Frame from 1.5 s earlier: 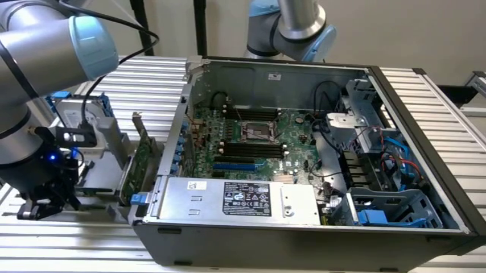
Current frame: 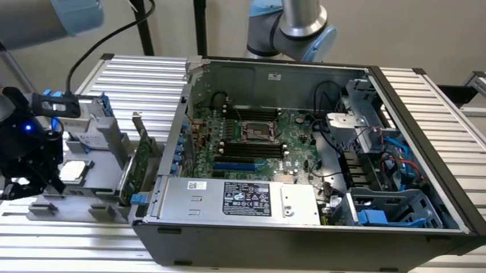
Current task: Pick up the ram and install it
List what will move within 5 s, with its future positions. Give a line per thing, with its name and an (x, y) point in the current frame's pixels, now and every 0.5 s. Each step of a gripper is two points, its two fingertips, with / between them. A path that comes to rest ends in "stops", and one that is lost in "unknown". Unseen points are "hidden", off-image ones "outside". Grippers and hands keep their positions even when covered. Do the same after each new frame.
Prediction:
green RAM stick: (43, 190) (43, 182) (43, 174) (43, 166) (46, 157) (52, 147) (62, 141) (75, 138) (91, 136) (108, 134) (126, 133)
gripper: (54, 189)/(54, 189) (49, 181)/(49, 181) (46, 172)/(46, 172) (46, 163)/(46, 163) (50, 152)/(50, 152) (56, 141)/(56, 141) (68, 134)/(68, 134) (82, 131)/(82, 131) (99, 129)/(99, 129) (116, 128)/(116, 128) (133, 128)/(133, 128)

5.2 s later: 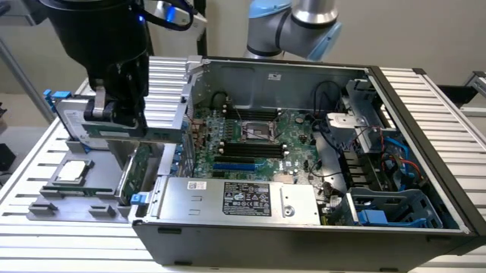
green RAM stick: (133, 133) (150, 132) (167, 131) (183, 130) (200, 128) (213, 125) (223, 121) (231, 117) (238, 113) (244, 110) (249, 107)
gripper: (140, 127)/(140, 127) (157, 127)/(157, 127) (174, 126)/(174, 126) (191, 126)/(191, 126) (207, 124)/(207, 124) (220, 121)/(220, 121) (230, 118)/(230, 118) (237, 114)/(237, 114) (243, 111)/(243, 111) (248, 108)/(248, 108) (253, 106)/(253, 106)

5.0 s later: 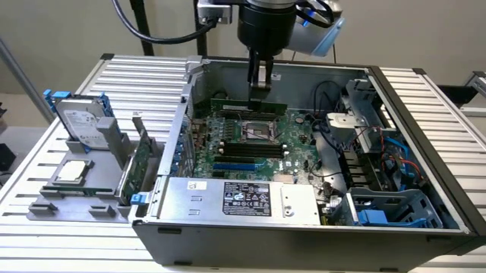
green RAM stick: (249, 107) (253, 106) (256, 105) (256, 105) (256, 106) (255, 108) (255, 109) (254, 111) (254, 114) (255, 117) (256, 120)
gripper: (253, 106)/(253, 106) (259, 105)/(259, 105) (260, 105)/(260, 105) (260, 105)/(260, 105) (260, 105)/(260, 105) (259, 107)/(259, 107) (259, 109)/(259, 109) (258, 111)/(258, 111) (258, 114)/(258, 114) (259, 118)/(259, 118) (259, 121)/(259, 121)

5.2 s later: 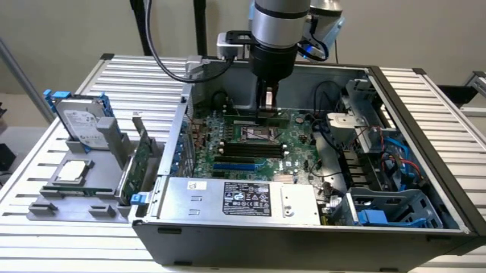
green RAM stick: (256, 121) (256, 126) (256, 132) (255, 139) (255, 142) (255, 143) stops
gripper: (259, 123)/(259, 123) (259, 128)/(259, 128) (260, 133)/(260, 133) (259, 140)/(259, 140) (259, 143)/(259, 143) (258, 146)/(258, 146) stops

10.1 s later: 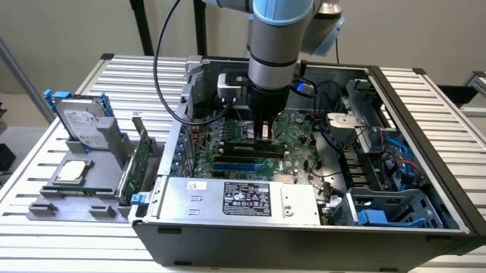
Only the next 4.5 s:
gripper: (258, 150)/(258, 150) (258, 150)/(258, 150) (257, 150)/(257, 150) (257, 151)/(257, 151) (257, 151)/(257, 151) (257, 133)/(258, 162) (258, 128)/(259, 157) (258, 144)/(258, 144) stops

